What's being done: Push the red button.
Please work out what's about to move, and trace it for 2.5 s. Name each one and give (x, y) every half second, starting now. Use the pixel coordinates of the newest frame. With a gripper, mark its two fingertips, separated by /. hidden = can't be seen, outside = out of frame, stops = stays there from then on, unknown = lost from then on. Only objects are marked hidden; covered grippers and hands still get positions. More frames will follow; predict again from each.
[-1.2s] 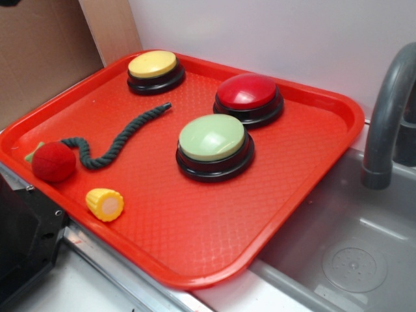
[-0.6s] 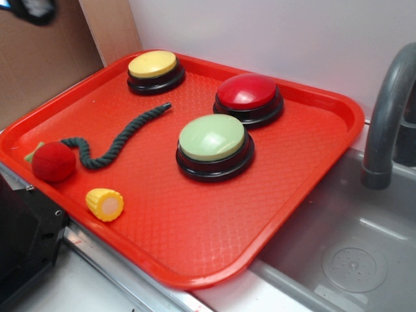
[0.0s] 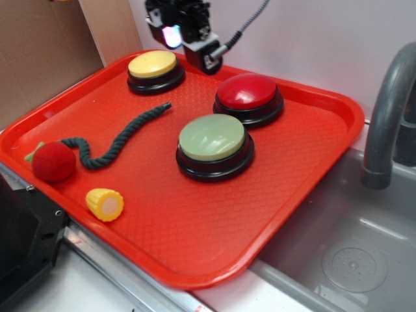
robot's right gripper: (175, 47)/(206, 64) (205, 51)/(238, 68) (218, 71)/(250, 88) (220, 81)/(252, 99) (221, 83)/(251, 102) (210, 67)/(240, 86)

